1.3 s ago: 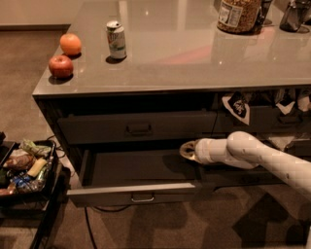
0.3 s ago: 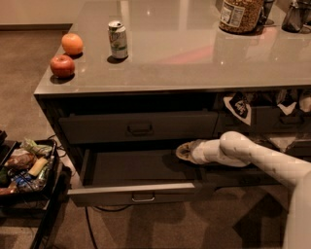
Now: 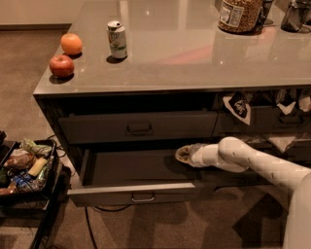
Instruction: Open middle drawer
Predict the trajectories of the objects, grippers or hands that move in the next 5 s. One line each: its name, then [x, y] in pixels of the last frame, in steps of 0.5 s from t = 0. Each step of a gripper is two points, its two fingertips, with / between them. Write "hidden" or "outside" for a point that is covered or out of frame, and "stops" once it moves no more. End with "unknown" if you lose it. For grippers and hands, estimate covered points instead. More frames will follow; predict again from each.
robot gripper: [176, 153]/[176, 157] [175, 158]/[174, 162] [173, 164]/[173, 167] [172, 167]/[172, 171] [174, 165]/[174, 169] [173, 166]/[173, 170] [172, 166]/[171, 170] [171, 166]/[170, 170] [172, 167]/[171, 171] [172, 170]/[171, 175] [171, 176]/[171, 181]

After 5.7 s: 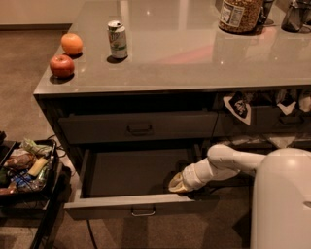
dark gray drawer with metal handle: [141, 178] [141, 181] [141, 185] [142, 189] [142, 191] [142, 194] [142, 196] [142, 198] [142, 200] stops
robot gripper: [170, 185]/[170, 190] [169, 192]/[169, 196] [169, 197]/[170, 201] [168, 202]/[169, 206] [167, 206]/[168, 211] [167, 209]/[168, 214] [167, 213]/[168, 218] [166, 218]/[167, 223] [164, 224]/[165, 229] [163, 228]/[164, 233] [164, 225]/[165, 231]

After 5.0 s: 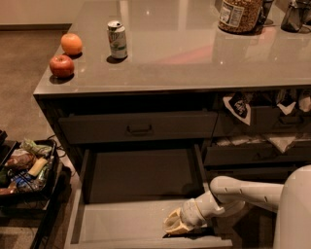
robot gripper: [164, 225]/[165, 231] [161, 217]/[163, 222] [165, 212]/[165, 217] [168, 219]/[168, 224] [168, 222]/[169, 227] [167, 223]/[168, 228] [172, 216]/[171, 222] [190, 203]/[188, 207] [195, 198]/[192, 203] stops

